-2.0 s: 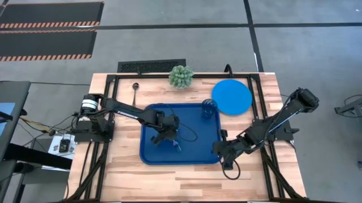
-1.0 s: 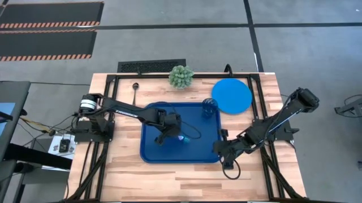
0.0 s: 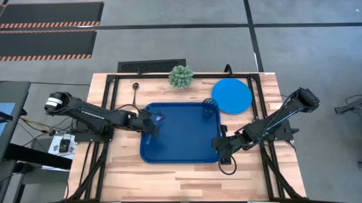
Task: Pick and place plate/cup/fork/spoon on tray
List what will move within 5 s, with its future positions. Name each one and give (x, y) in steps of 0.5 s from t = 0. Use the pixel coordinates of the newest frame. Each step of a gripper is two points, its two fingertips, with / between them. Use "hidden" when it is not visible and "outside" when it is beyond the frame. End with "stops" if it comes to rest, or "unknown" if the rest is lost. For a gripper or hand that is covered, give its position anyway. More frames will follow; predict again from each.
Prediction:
robot's left gripper: (154, 127)/(154, 127) (148, 128)/(148, 128) (147, 130)/(147, 130) (150, 129)/(150, 129) (150, 128)/(151, 128) (150, 127)/(151, 127) (152, 121)/(153, 121) (165, 123)/(165, 123) (162, 119)/(162, 119) (157, 109)/(157, 109) (157, 107)/(157, 107)
robot's right gripper: (211, 147)/(211, 147) (211, 147)/(211, 147) (212, 144)/(212, 144) (212, 144)/(212, 144) (212, 144)/(212, 144) (212, 144)/(212, 144) (212, 144)/(212, 144) (212, 145)/(212, 144) (216, 145)/(216, 145) (230, 109)/(230, 108) (236, 94)/(239, 93)

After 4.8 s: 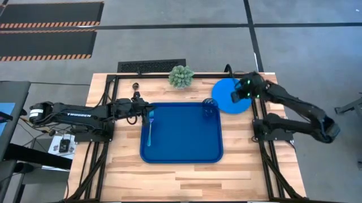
round blue plate: (232, 96) (232, 96) (232, 96) (232, 96) (232, 96) (232, 96) (231, 95) (232, 94) (236, 90) (236, 94) (238, 98)
robot's right gripper: (234, 92)/(235, 91) (237, 98)/(242, 97) (233, 111)/(238, 111) (231, 113)/(236, 109) (231, 115)/(234, 111) (229, 113)/(232, 109) (228, 113)/(231, 107) (228, 110)/(230, 104) (230, 104)/(230, 104) (227, 111)/(229, 108) (227, 114)/(229, 108)

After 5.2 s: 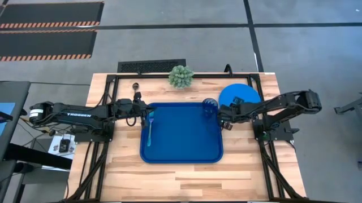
round blue plate: (240, 99) (240, 98) (239, 96) (237, 93) (234, 87) (231, 82) (210, 102) (183, 128) (179, 139) (179, 137) (182, 131)
robot's left gripper: (157, 108)/(157, 108) (157, 108)/(157, 108) (157, 108)/(157, 108) (157, 108)/(157, 108) (157, 108)/(157, 108) (157, 108)/(157, 108) (157, 108)/(157, 108) (155, 105)/(155, 105) (150, 103)/(150, 103) stops
robot's right gripper: (227, 114)/(229, 108) (230, 118)/(232, 113) (232, 115)/(233, 112) (233, 110)/(233, 110) (234, 103)/(234, 103) (229, 96)/(229, 96) (204, 109)/(204, 109) (186, 144)/(186, 144) (184, 156)/(184, 156) (183, 152)/(183, 152) (185, 149)/(185, 148)

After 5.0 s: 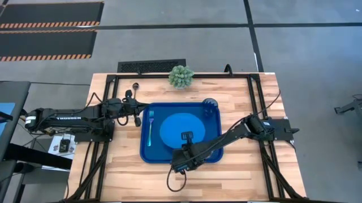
robot's right gripper: (185, 149)/(185, 148) (185, 151)/(185, 150) (184, 150)/(183, 149) (184, 148)/(184, 147) (185, 151)/(185, 149) (186, 151)/(186, 149) (186, 154)/(186, 149) (186, 154)/(186, 149) (183, 156)/(183, 150) (183, 152)/(183, 152) (173, 154)/(173, 153)

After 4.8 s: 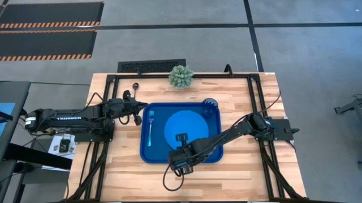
dark metal spoon: (135, 94) (135, 94) (135, 94) (135, 94) (135, 94) (135, 95) (139, 96) (154, 99) (164, 117) (167, 122) (169, 128)
robot's left gripper: (148, 104)/(148, 104) (146, 104)/(146, 104) (135, 99)/(136, 100) (133, 92)/(136, 94) (132, 97)/(136, 98) (132, 100)/(133, 100) (136, 100)/(136, 100) (150, 102)/(150, 102) (160, 118)/(160, 118) (161, 130)/(161, 130) (165, 132)/(165, 132)
robot's right gripper: (178, 153)/(178, 153) (173, 150)/(173, 149) (189, 135)/(189, 135) (199, 128)/(199, 127) (199, 130)/(199, 129) (199, 130)/(199, 130) (199, 130)/(199, 130) (197, 128)/(197, 128) (187, 118)/(188, 115) (184, 121)/(185, 114) (180, 125)/(180, 119)

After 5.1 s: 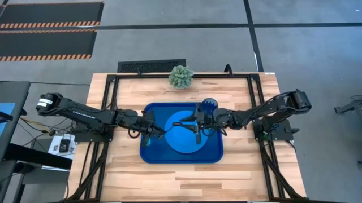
dark metal spoon: (170, 130) (169, 130) (170, 130) (170, 124) (171, 117) (167, 117) (166, 117) (166, 117) (166, 121) (168, 128) (170, 136)
robot's left gripper: (165, 133)/(165, 133) (165, 134)/(165, 134) (165, 134)/(165, 134) (165, 130)/(165, 132) (159, 116)/(161, 121) (161, 112)/(165, 119) (165, 111)/(169, 117) (166, 113)/(167, 114) (166, 120)/(166, 120) (167, 135)/(167, 135) (171, 143)/(171, 143)
robot's right gripper: (179, 125)/(180, 119) (179, 122)/(179, 121) (179, 122)/(179, 121) (179, 120)/(179, 120) (182, 108)/(182, 108) (178, 108)/(178, 108) (177, 109)/(177, 109) (178, 109)/(178, 109) (178, 109)/(180, 106) (192, 104)/(192, 103) (188, 119)/(188, 119)

